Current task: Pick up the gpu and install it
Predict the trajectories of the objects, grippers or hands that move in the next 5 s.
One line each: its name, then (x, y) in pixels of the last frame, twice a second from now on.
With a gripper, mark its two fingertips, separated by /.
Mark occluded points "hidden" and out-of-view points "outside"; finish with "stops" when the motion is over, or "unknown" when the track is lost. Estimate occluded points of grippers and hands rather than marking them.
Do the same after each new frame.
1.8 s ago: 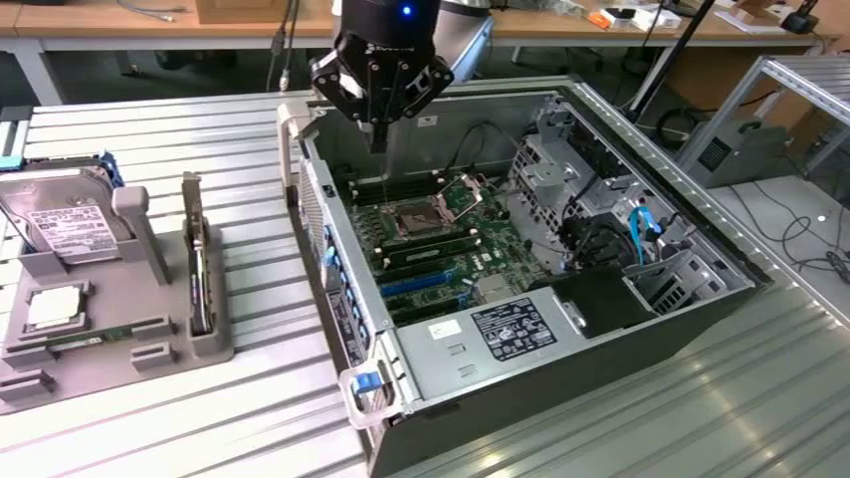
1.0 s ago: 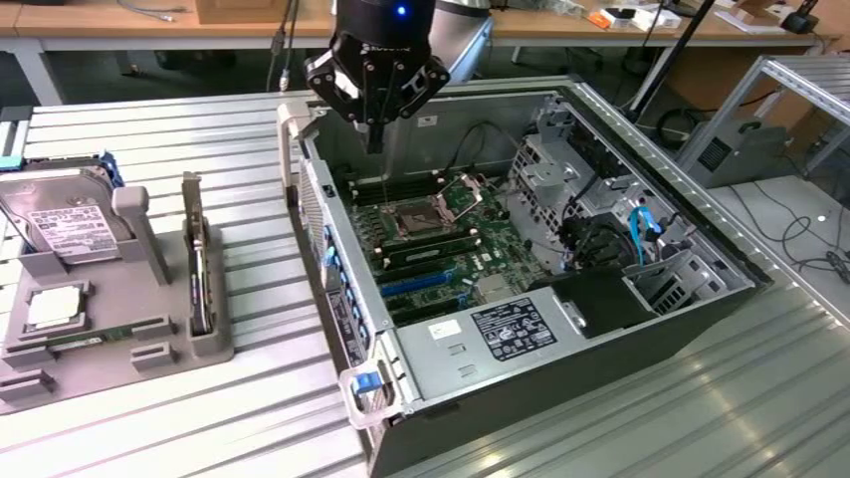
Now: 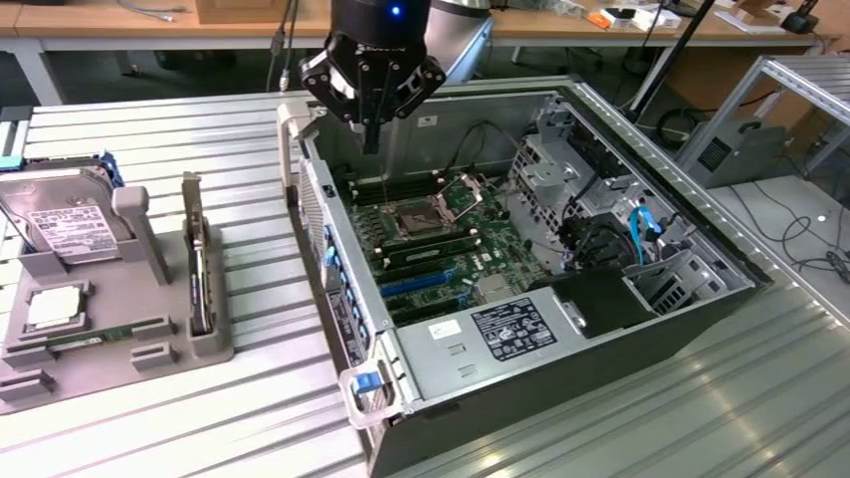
gripper: (368, 147)/(367, 147) (366, 147)/(365, 147) (364, 147)/(363, 147) (362, 147)/(361, 148) (360, 148)/(359, 148) (359, 148)/(358, 148) (357, 148)/(357, 148) (355, 148)/(355, 148) stops

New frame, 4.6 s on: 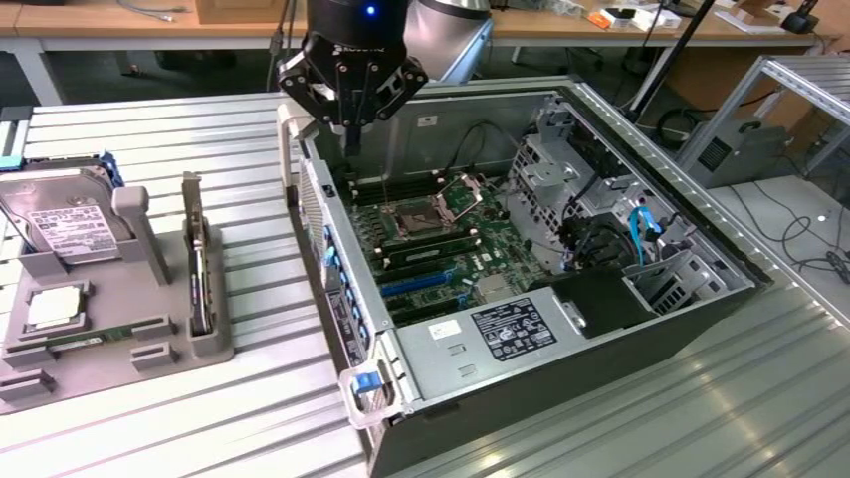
gripper: (351, 149)/(350, 149) (349, 149)/(348, 149) (347, 149)/(346, 149) (346, 149)/(345, 149) (344, 150)/(343, 150) (342, 150)/(342, 150) (340, 150)/(340, 150) stops

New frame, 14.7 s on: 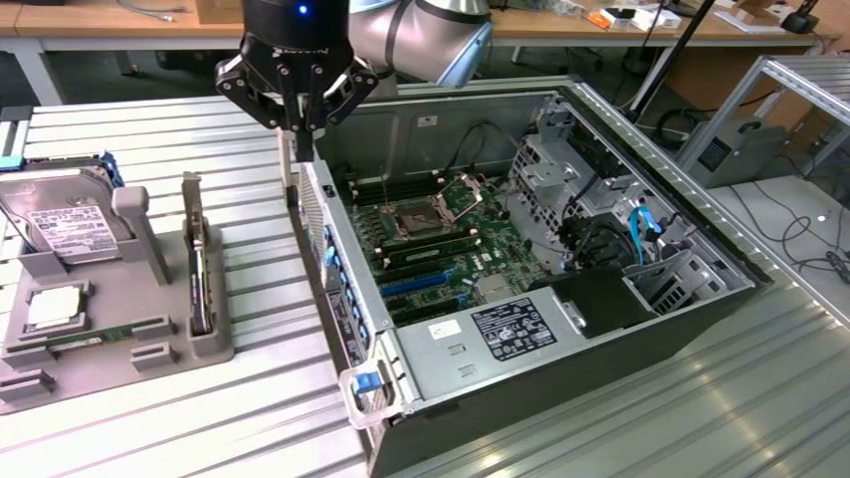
gripper: (304, 154)/(304, 154) (302, 154)/(301, 154) (300, 155)/(299, 155) (298, 155)/(297, 155) (296, 155)/(295, 155) (294, 155)/(294, 155) (292, 155)/(292, 156) (291, 156)/(290, 156) (288, 156)/(287, 156) stops

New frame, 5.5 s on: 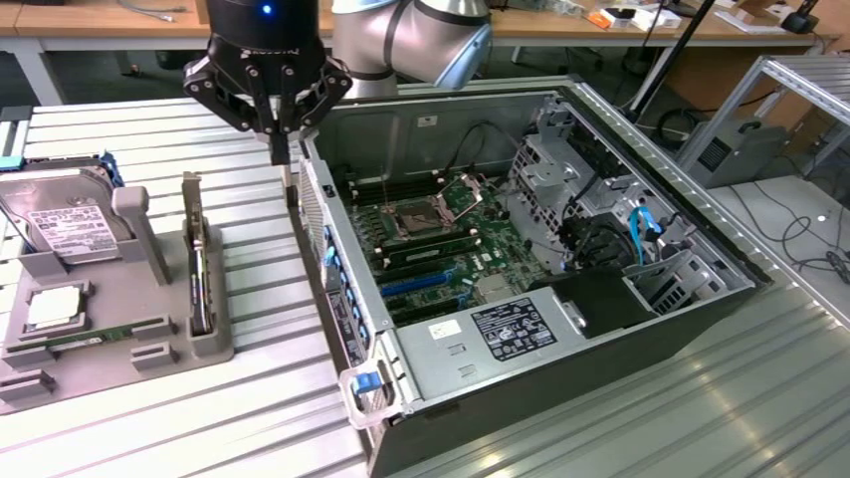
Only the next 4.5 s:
gripper: (281, 157)/(280, 157) (278, 157)/(277, 157) (275, 158)/(275, 158) (273, 158)/(273, 158) (270, 158)/(270, 158) (267, 159)/(266, 159) (262, 159)/(261, 159) (258, 159)/(258, 160) (253, 160)/(252, 160) (246, 161)/(245, 161)

